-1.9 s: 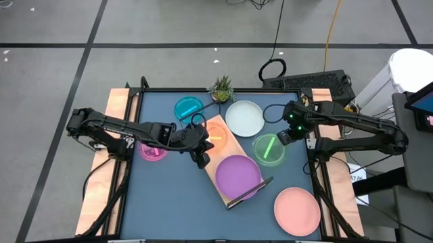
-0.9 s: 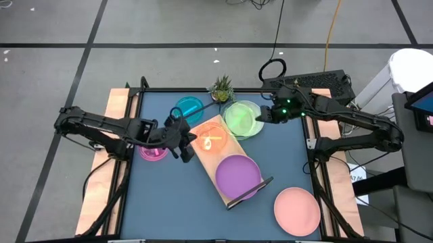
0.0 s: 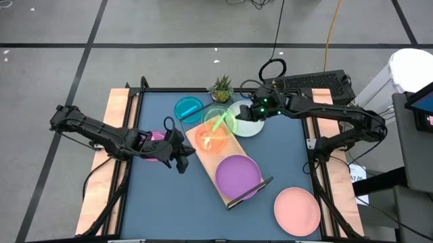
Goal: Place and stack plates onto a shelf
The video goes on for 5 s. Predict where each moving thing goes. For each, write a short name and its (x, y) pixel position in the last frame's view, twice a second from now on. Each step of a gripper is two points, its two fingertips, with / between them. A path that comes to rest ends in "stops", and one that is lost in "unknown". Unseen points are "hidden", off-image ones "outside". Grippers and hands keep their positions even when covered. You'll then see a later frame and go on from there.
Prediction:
translucent green plate: (219, 122) (216, 130) (210, 134) (209, 138) (211, 139) stops
robot's right gripper: (236, 117)/(236, 117) (232, 123)/(232, 123) (225, 127)/(225, 127) (222, 131)/(222, 131) (225, 132)/(225, 132) (225, 131)/(225, 131) (228, 130)/(228, 130) (226, 129)/(227, 129) (226, 128)/(228, 128) (239, 128)/(243, 127) (254, 125)/(257, 125)

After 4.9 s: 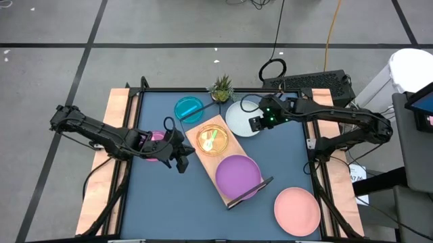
white plate: (244, 119) (244, 119) (244, 119) (244, 119) (245, 119) (248, 119) (249, 121) (247, 119) (247, 115) (251, 112) (252, 112)
robot's right gripper: (252, 125)/(256, 125) (257, 124)/(261, 124) (259, 120)/(263, 122) (262, 121)/(266, 123) (262, 122)/(264, 123) (265, 122)/(265, 122) (265, 121)/(267, 121) (263, 122)/(263, 122) (261, 117)/(261, 117) (263, 116)/(263, 116) (265, 116)/(265, 116)

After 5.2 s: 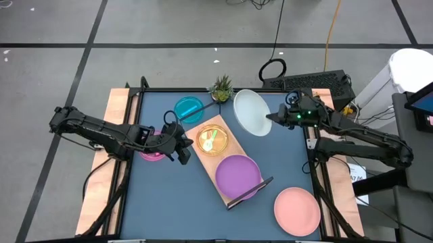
white plate: (252, 113) (255, 111) (249, 124) (242, 139) (238, 152) (238, 164) (239, 170) (240, 175) (239, 178) (239, 179) (237, 183)
robot's right gripper: (267, 116)/(267, 116) (270, 112)/(270, 112) (264, 120)/(264, 120) (257, 133)/(257, 133) (254, 142)/(254, 142) (253, 154)/(253, 154) (252, 155)/(252, 155) (249, 160)/(249, 160) (251, 163)/(251, 163) (251, 162)/(251, 161) (248, 164)/(249, 163)

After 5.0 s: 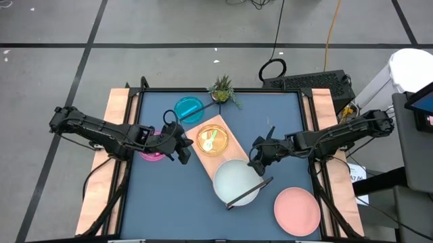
white plate: (237, 183) (238, 182) (239, 180) (240, 178) (240, 176) stops
robot's left gripper: (193, 141)/(194, 142) (193, 141)/(194, 142) (193, 141)/(193, 142) (193, 141)/(193, 142) (203, 148)/(203, 149) (215, 163)/(216, 164) (199, 155)/(199, 156) (180, 156)/(181, 157) (167, 164)/(168, 164) (162, 153)/(164, 157) (159, 148)/(163, 156)
robot's right gripper: (248, 164)/(249, 163) (245, 169)/(245, 169) (242, 168)/(242, 168) (242, 157)/(242, 157) (242, 151)/(242, 151) (250, 149)/(250, 149) (256, 147)/(256, 147) stops

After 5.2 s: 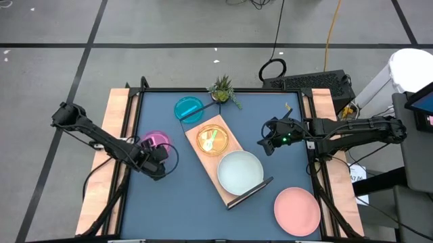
translucent magenta plate: (154, 146) (154, 145) (155, 144) (156, 143) (161, 144) (169, 145) (176, 146) (182, 146) (187, 145) (195, 142) (203, 137)
robot's left gripper: (161, 154)/(164, 162) (161, 154)/(163, 161) (159, 155)/(160, 159) (161, 156)/(161, 156) (165, 156)/(165, 156) (170, 158)/(170, 158) (172, 168)/(172, 168) (172, 170)/(172, 170) (176, 163)/(176, 163) (185, 156)/(185, 156) (190, 148)/(190, 148)

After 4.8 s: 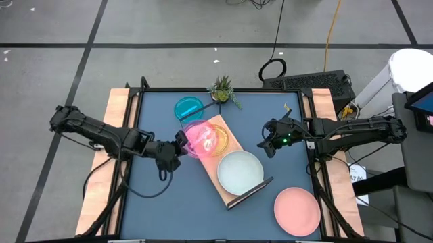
translucent magenta plate: (200, 139) (208, 133) (210, 135) (213, 138) stops
robot's left gripper: (188, 152)/(188, 152) (196, 146)/(196, 146) (201, 148)/(201, 148) (203, 150)/(203, 150) (203, 150)/(203, 150) (203, 149)/(203, 149) (203, 149)/(203, 149) (202, 150)/(201, 152) (207, 147)/(203, 153) (204, 144)/(204, 152) (200, 154)/(201, 162)
robot's right gripper: (257, 145)/(257, 145) (257, 145)/(257, 145) (258, 145)/(258, 145) (258, 145)/(258, 145) (258, 145)/(258, 145) (258, 144)/(258, 144) (258, 144)/(258, 144) (258, 143)/(258, 143) (258, 143)/(258, 143) (258, 147)/(258, 147) (271, 161)/(271, 161)

